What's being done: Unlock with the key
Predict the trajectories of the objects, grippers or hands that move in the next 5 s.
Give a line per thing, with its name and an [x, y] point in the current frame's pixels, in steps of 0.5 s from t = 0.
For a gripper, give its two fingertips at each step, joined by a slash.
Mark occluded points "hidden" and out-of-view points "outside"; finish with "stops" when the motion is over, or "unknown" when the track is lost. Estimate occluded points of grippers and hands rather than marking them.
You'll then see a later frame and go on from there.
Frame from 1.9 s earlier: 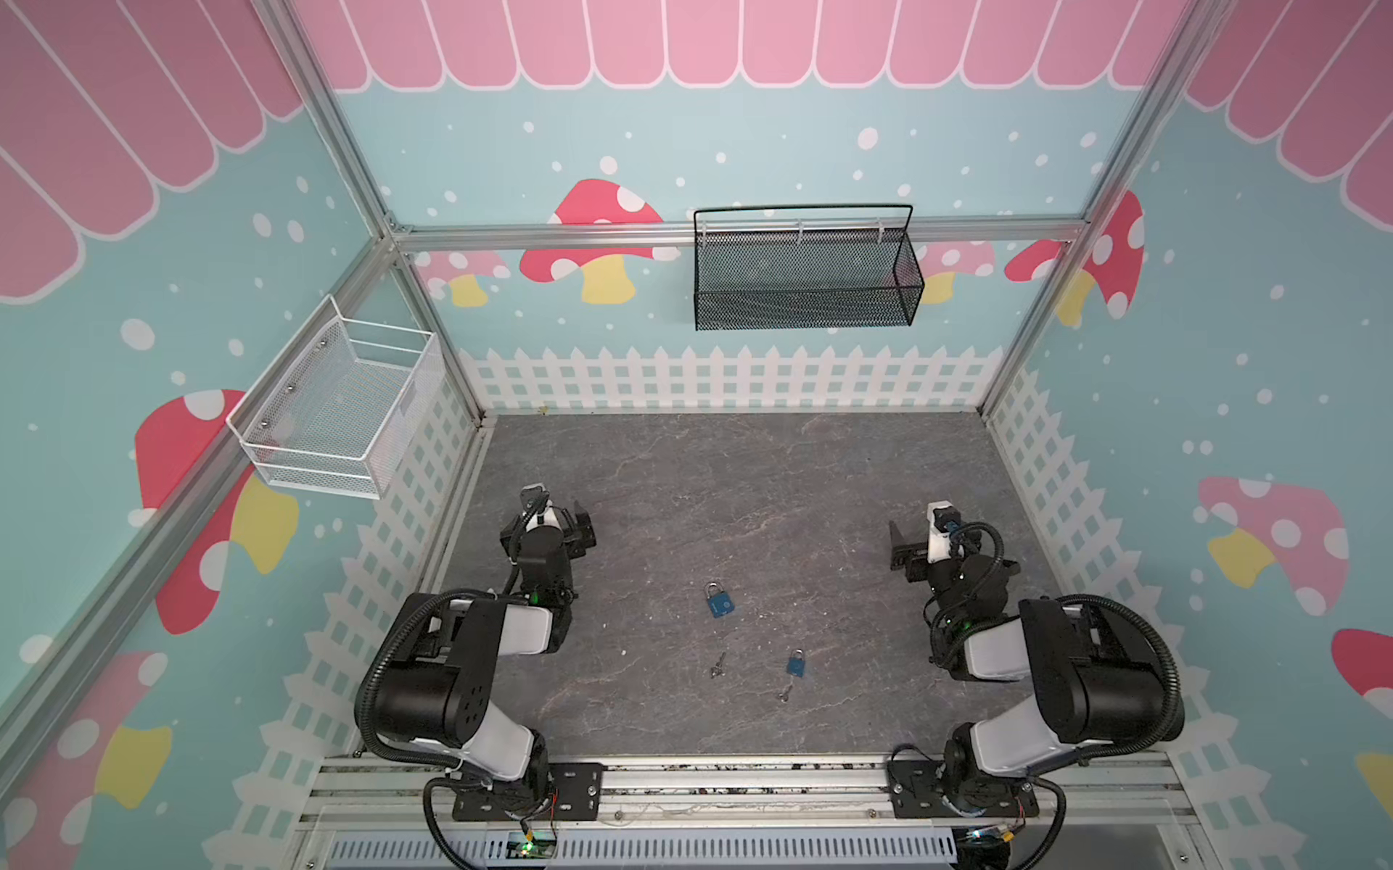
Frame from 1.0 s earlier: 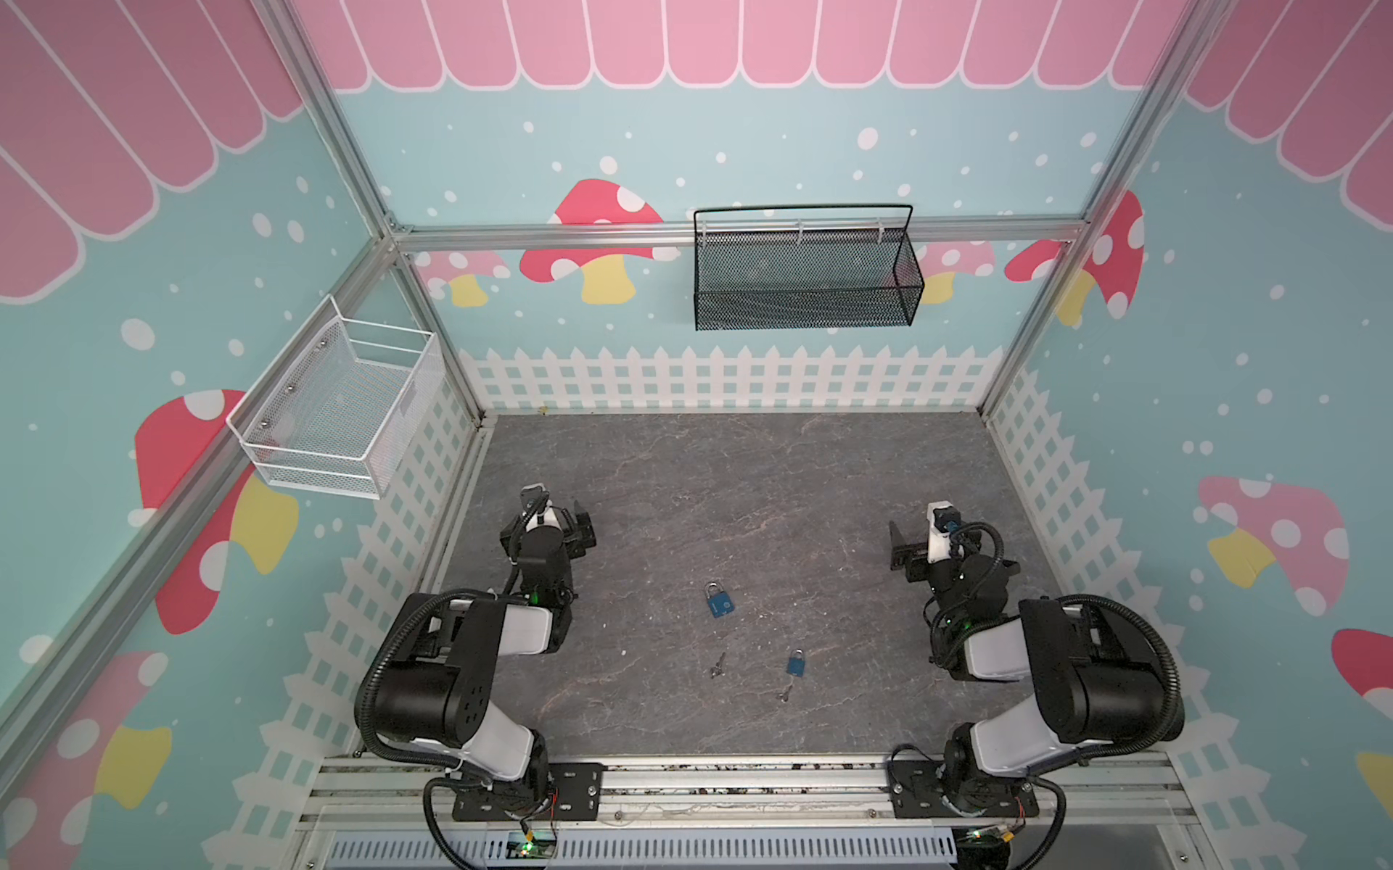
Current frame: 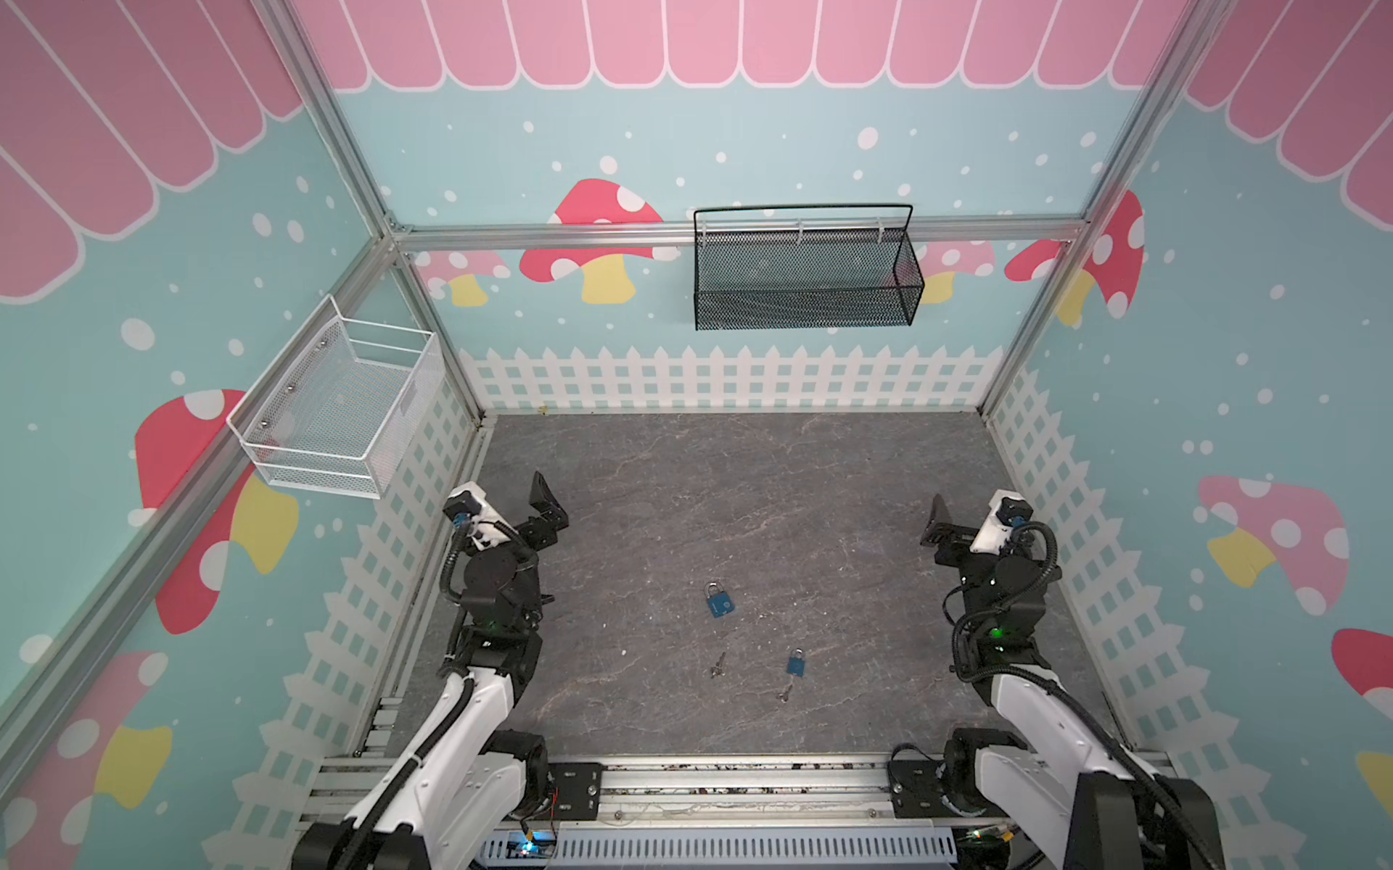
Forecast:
robot's left gripper: [483, 500]/[538, 476] [505, 529]/[547, 498] [586, 563]/[630, 542] [643, 605]/[689, 596] [645, 622]/[692, 612] [641, 628]/[689, 619] [640, 631]/[688, 620] [646, 638]/[693, 626] [657, 636]/[706, 624] stops
robot's right gripper: [942, 496]/[996, 509] [922, 514]/[963, 537] [859, 548]/[902, 566] [792, 645]/[843, 654] [779, 687]/[826, 701] [772, 679]/[821, 694] [770, 690]/[822, 701] [791, 704]/[842, 713] [786, 711]/[830, 715] [785, 708]/[814, 708] [788, 705]/[807, 704]

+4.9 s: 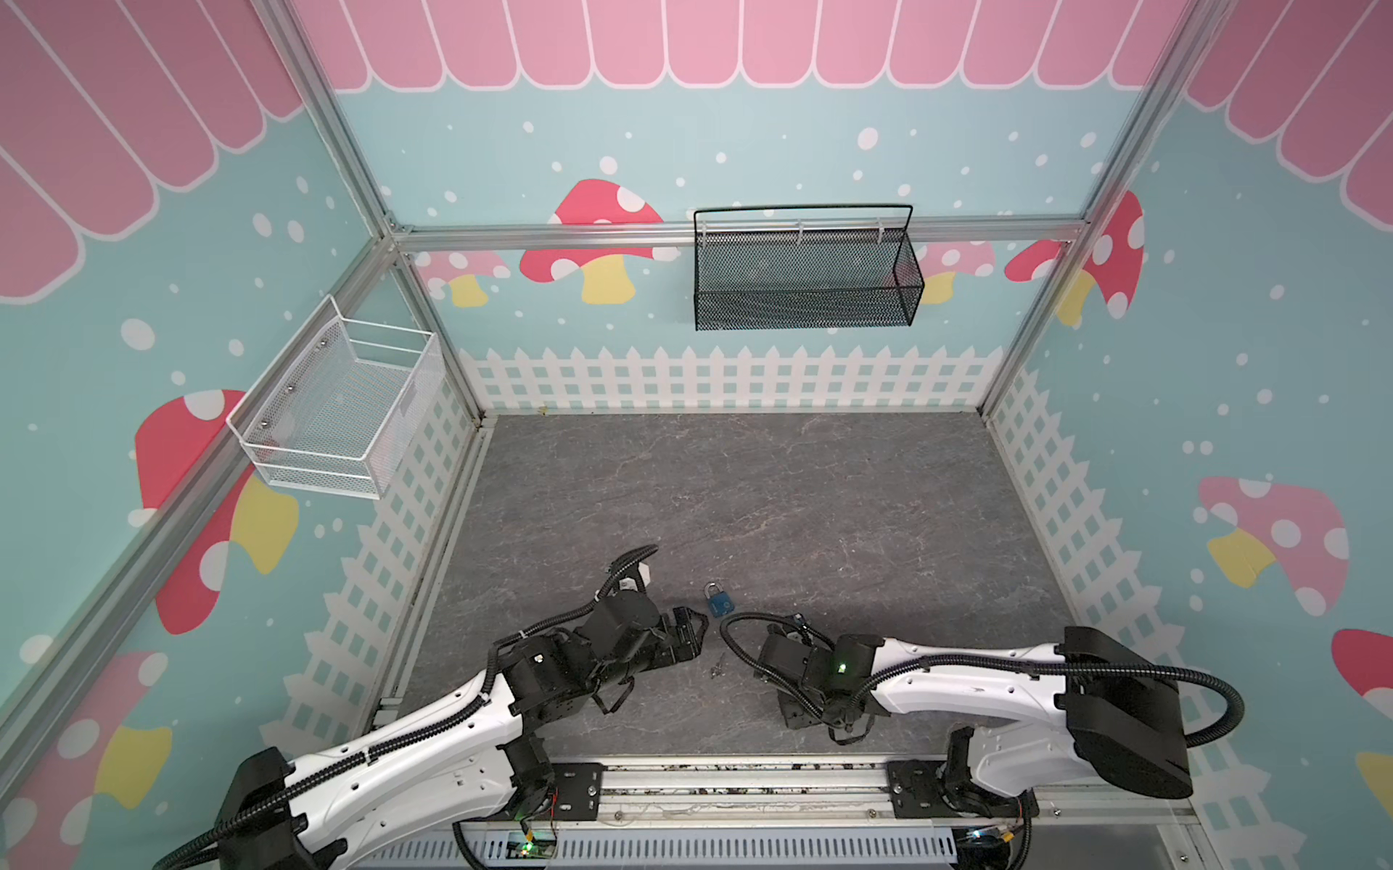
small silver key: hidden hidden hidden hidden hidden hidden [755, 581] [727, 555] [715, 548] stops
robot's left gripper: [658, 634]/[706, 622] [660, 633]/[708, 621] [665, 633]/[713, 621] [668, 632]/[715, 619] [669, 626]/[714, 612] [679, 608]/[715, 592] [704, 576]/[720, 548] [717, 562]/[718, 526] [715, 544]/[709, 515] [708, 536]/[706, 525] [708, 532]/[708, 532]
robot's right gripper: [788, 705]/[808, 704] [789, 701]/[803, 700] [794, 706]/[802, 705] [796, 704]/[796, 704] [795, 689]/[795, 689] [782, 641]/[782, 641] [763, 590]/[763, 590] [725, 555]/[725, 555] [712, 553]/[712, 553] stops

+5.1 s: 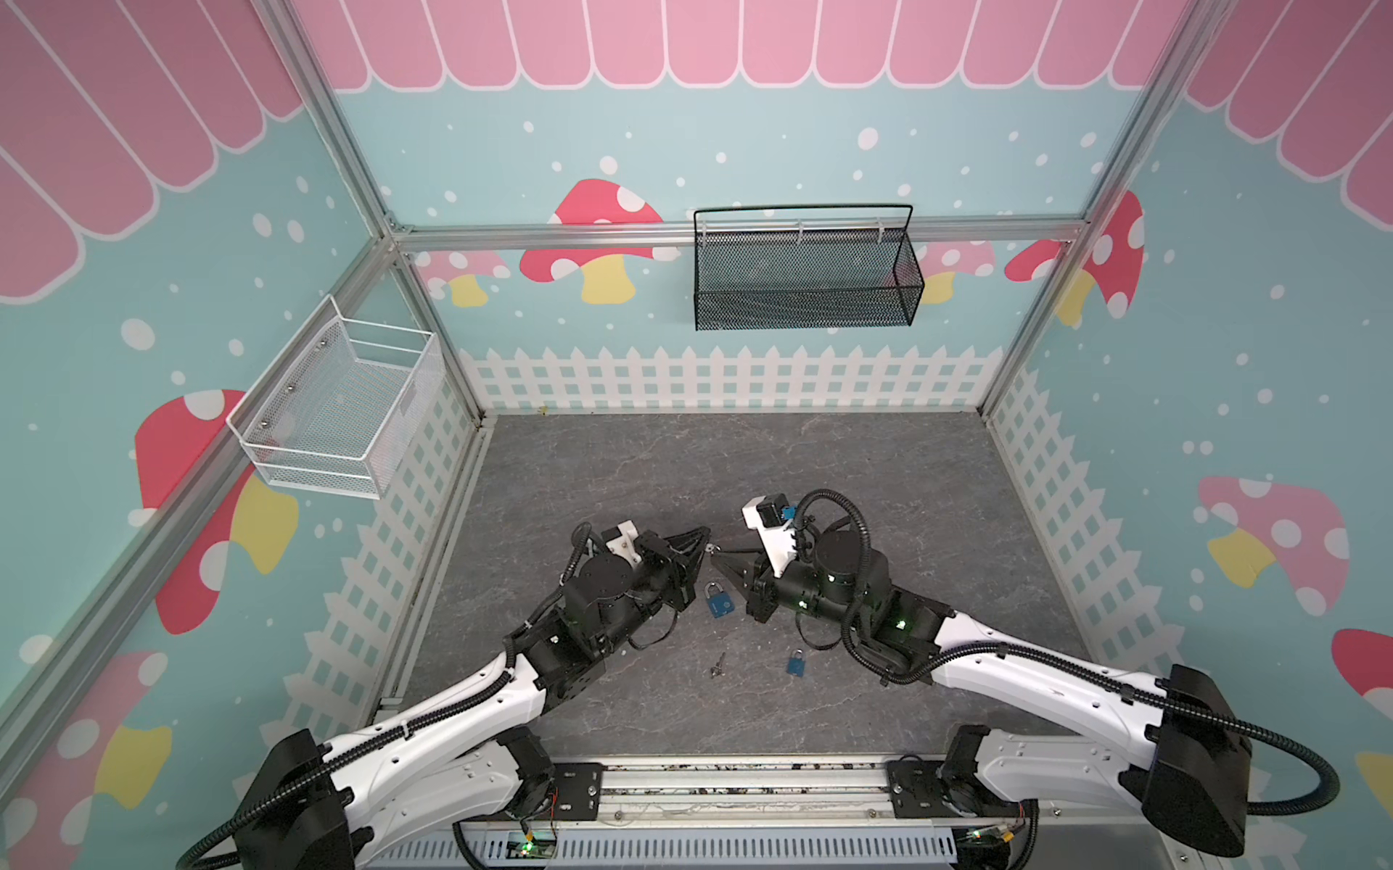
small silver key: [712, 546] [721, 535] [745, 525] [761, 524] [771, 526] [773, 526] [773, 526] [773, 528] [792, 549] [825, 596] [849, 617]
robot's left gripper: [708, 531]/[708, 531] [717, 515]/[717, 515] [749, 504]/[749, 504] [766, 503]/[766, 503] [776, 509]/[777, 509] [780, 510]/[781, 511] [781, 510]/[781, 511] [775, 510]/[779, 513] [730, 512]/[749, 514] [746, 607]/[785, 611] [773, 648]/[816, 659]
robot's right gripper: [712, 557]/[715, 555] [737, 565]/[755, 549] [767, 571]/[774, 556] [763, 557]/[766, 547] [764, 546]/[765, 540] [764, 543]/[764, 540] [765, 540]/[765, 539] [765, 540]/[765, 540] [790, 557]/[790, 557] [829, 611]/[829, 611] [852, 627]/[852, 627]

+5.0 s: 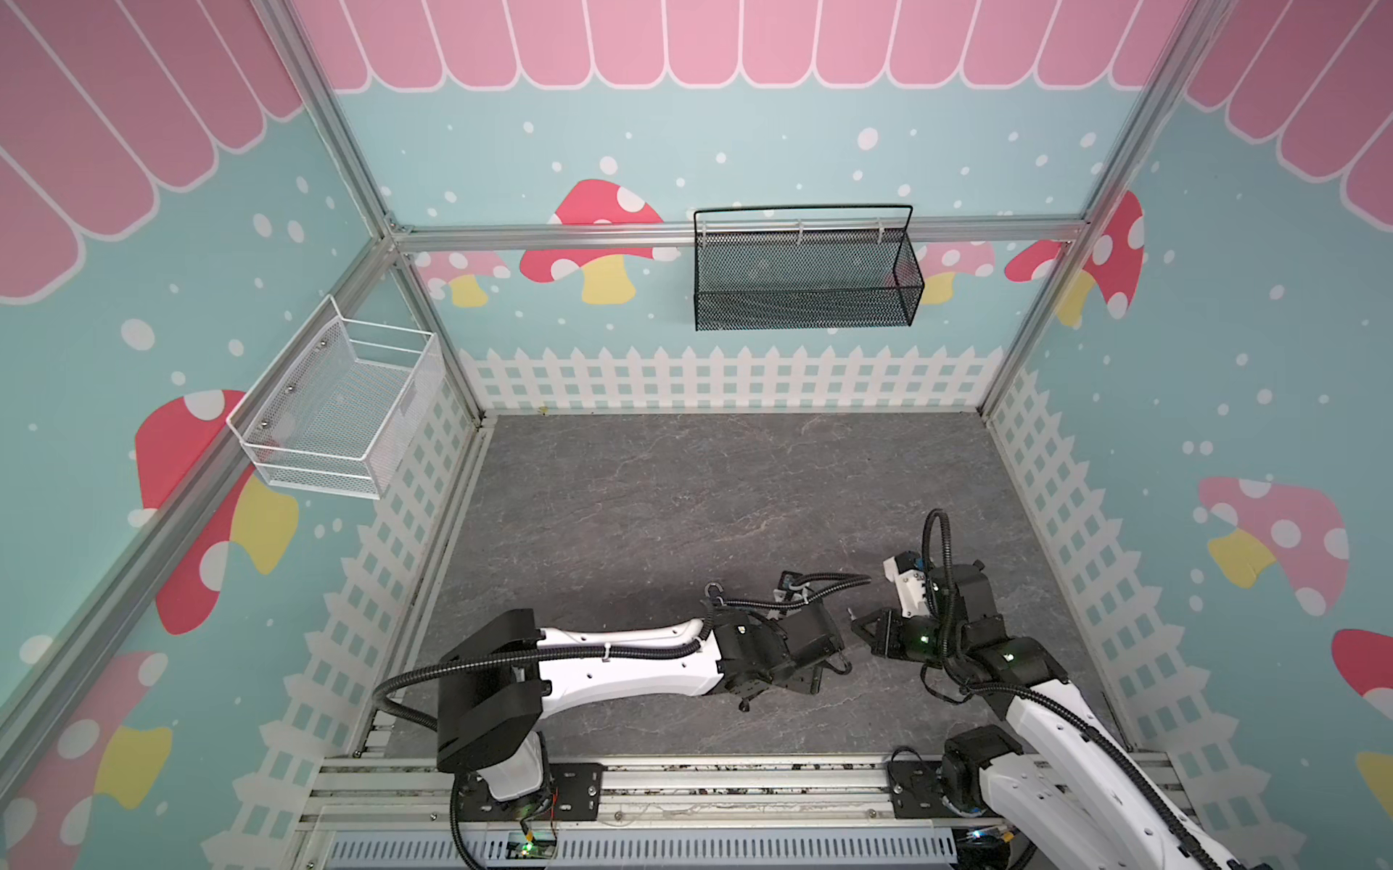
small silver key: [851, 618] hidden hidden hidden hidden hidden hidden hidden [794, 616] [760, 600] [749, 596]
robot's left gripper: [773, 649]/[816, 661] [780, 656]/[821, 669] [776, 658]/[815, 672] [782, 663]/[811, 674] [791, 662]/[811, 670] [788, 664]/[806, 670] [789, 659]/[800, 662] [753, 619]/[763, 618] [729, 579]/[738, 573] stops
robot's right gripper: [853, 626]/[853, 626] [854, 622]/[855, 622] [854, 620]/[854, 620] [854, 621]/[854, 621] [854, 622]/[855, 622] [855, 621]/[855, 621] [854, 622]/[854, 623] [846, 619]/[847, 619] [796, 623]/[796, 623] [762, 606]/[763, 606] [750, 602]/[750, 602]

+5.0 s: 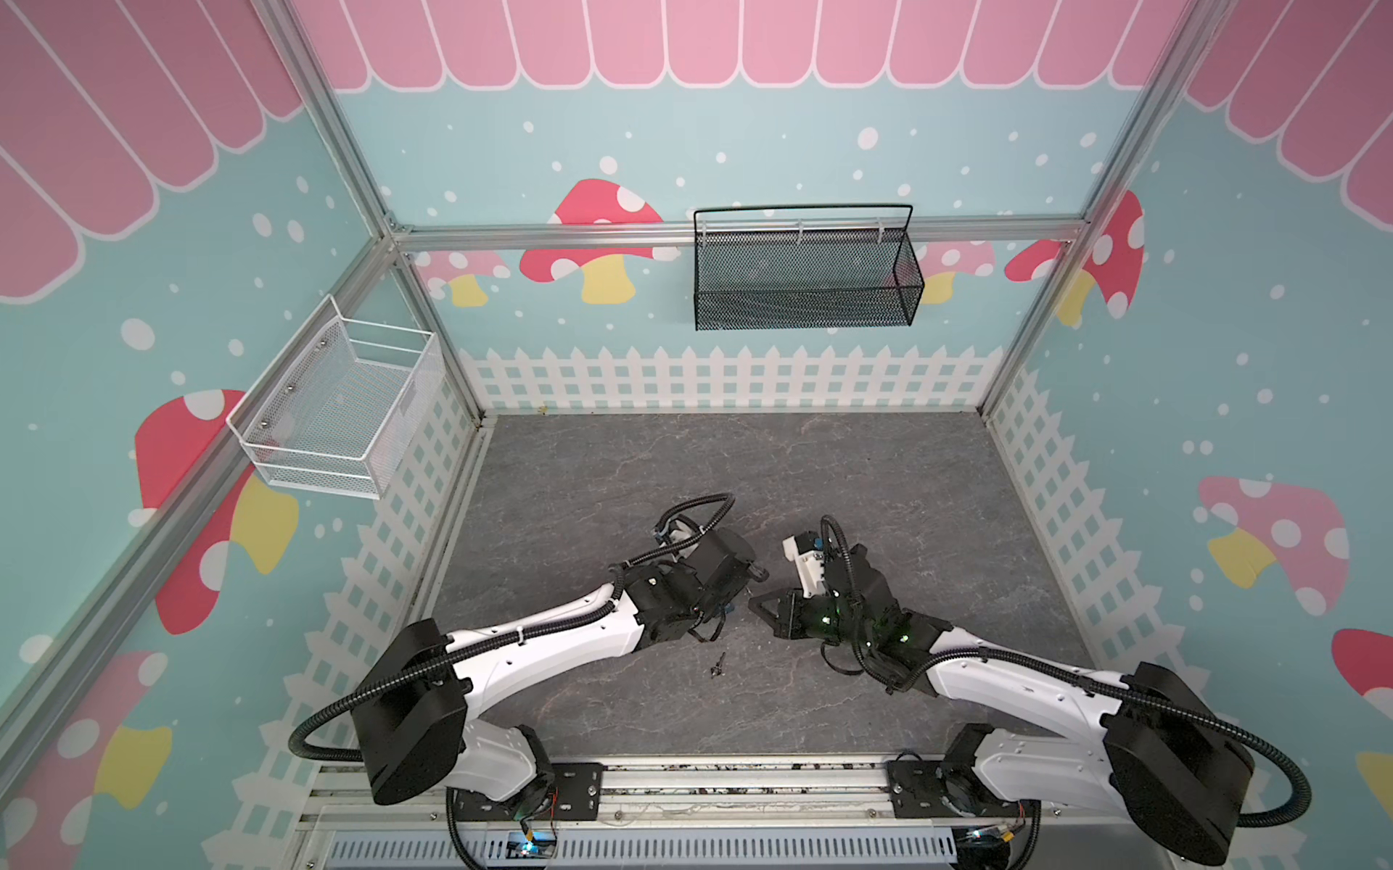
robot's right gripper: [750, 602]/[750, 602] [745, 592]/[746, 592] [743, 590]/[743, 590] stops

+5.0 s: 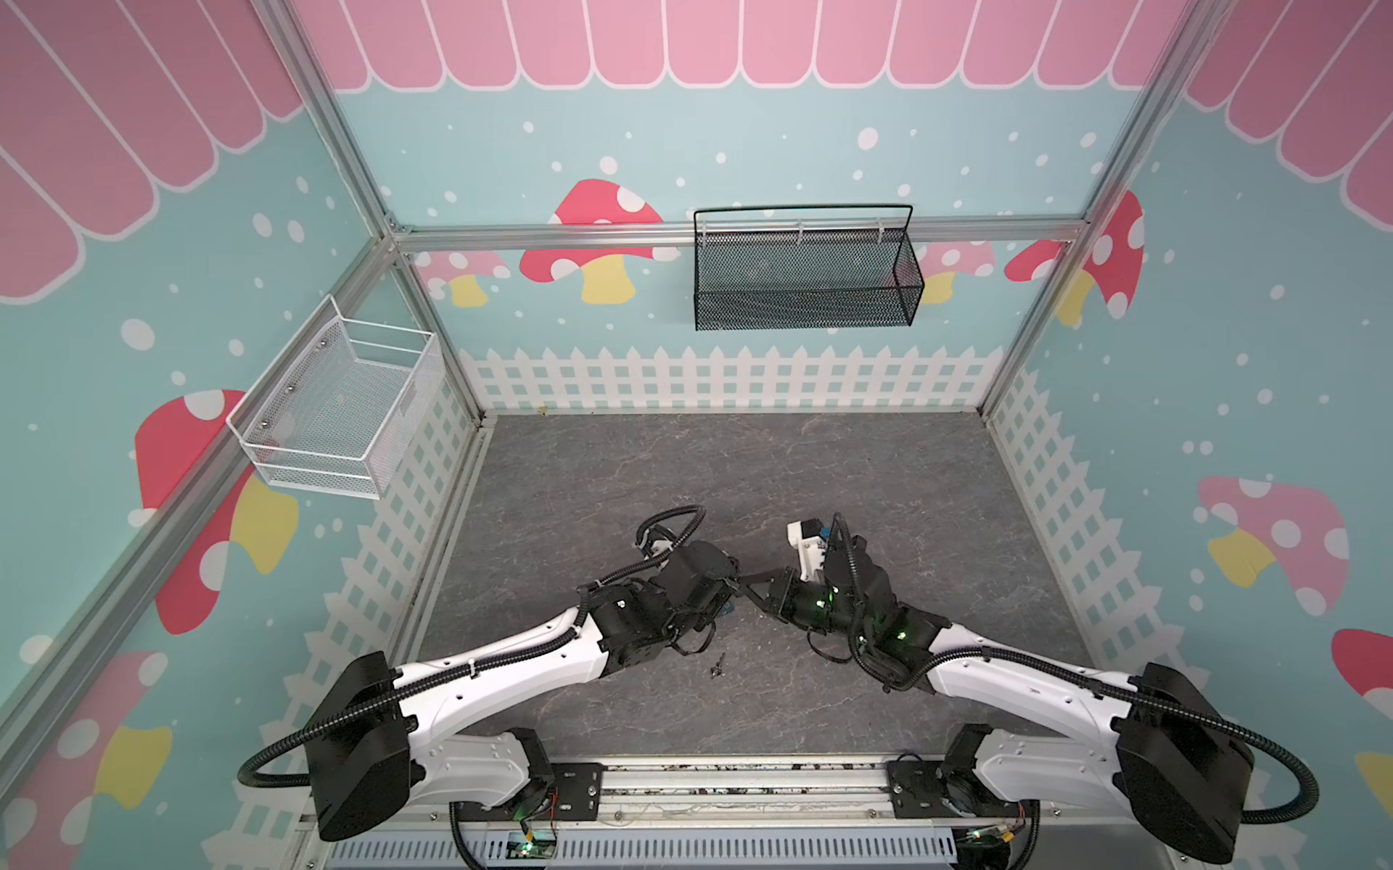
small silver key: hidden hidden [723, 570] [725, 565] [750, 561] [762, 559] [762, 559] [763, 556] stops
small blue padlock: hidden hidden hidden [725, 583] [746, 577] [755, 574] stops
robot's left gripper: [731, 574]/[737, 567] [734, 573]/[739, 565] [710, 560]/[717, 554] [722, 579]/[730, 580] [755, 569]/[764, 573] stops
robot's right gripper: [737, 581]/[737, 581] [742, 581]/[742, 581] [750, 578]/[765, 582] [770, 572]/[794, 570] [766, 551]/[797, 546] [756, 542]/[789, 534] [759, 543]/[792, 533] [761, 540]/[794, 530] [771, 543]/[804, 533] [766, 541]/[799, 531] [766, 528]/[799, 518]

